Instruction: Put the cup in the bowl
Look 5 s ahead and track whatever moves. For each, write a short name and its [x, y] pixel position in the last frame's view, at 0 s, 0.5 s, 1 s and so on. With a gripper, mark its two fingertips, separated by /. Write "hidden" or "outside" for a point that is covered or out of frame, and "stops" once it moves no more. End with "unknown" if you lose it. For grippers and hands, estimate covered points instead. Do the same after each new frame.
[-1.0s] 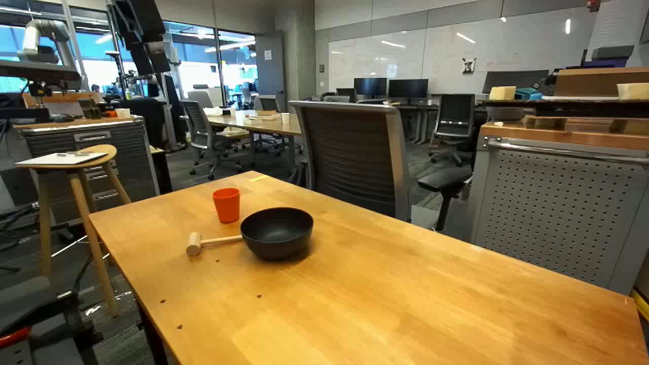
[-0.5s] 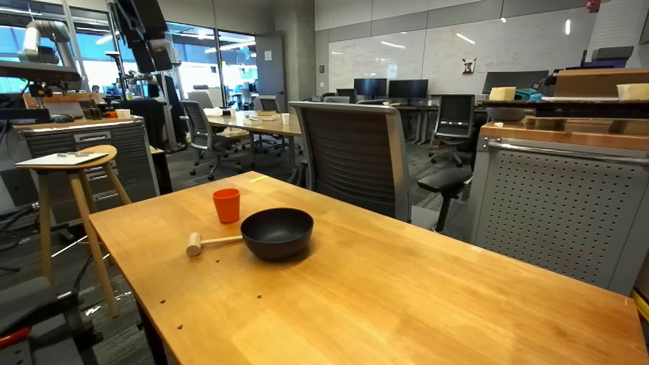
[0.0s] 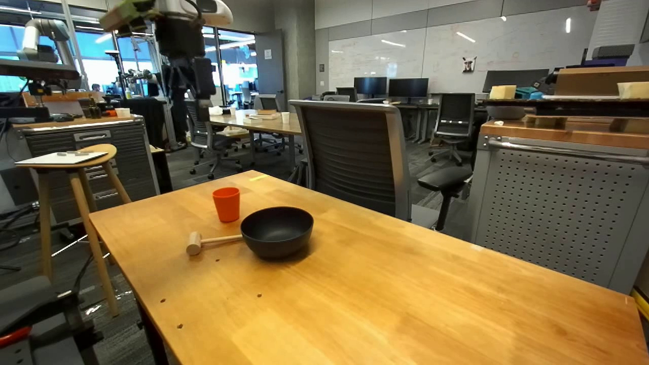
orange cup: [227, 205] [227, 205] [227, 205] [228, 204] [230, 203] [246, 190] [264, 183] [267, 203] [269, 223] [275, 226] [278, 227]
gripper: [204, 121]/[183, 120] [233, 157]/[209, 153] [245, 190]/[221, 185] [251, 203]/[232, 198] [243, 206]/[238, 205] [252, 190]/[251, 189] [278, 167]/[277, 167] [269, 200]/[268, 200] [272, 223]/[271, 222] [284, 223]/[280, 221] [290, 191]/[274, 188]

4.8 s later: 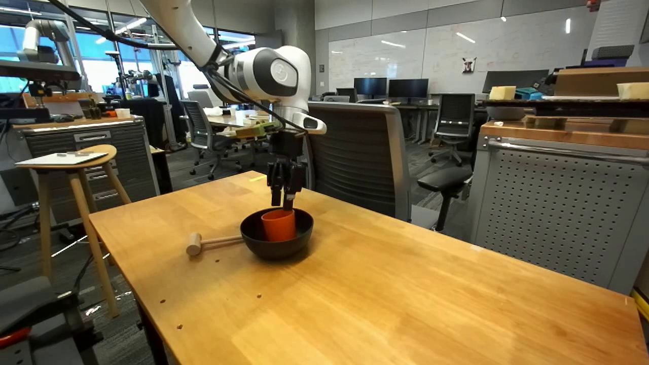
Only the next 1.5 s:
gripper: [288, 211]/[277, 208] [284, 146]/[264, 150] [237, 78]/[209, 93] [214, 66]/[181, 83]

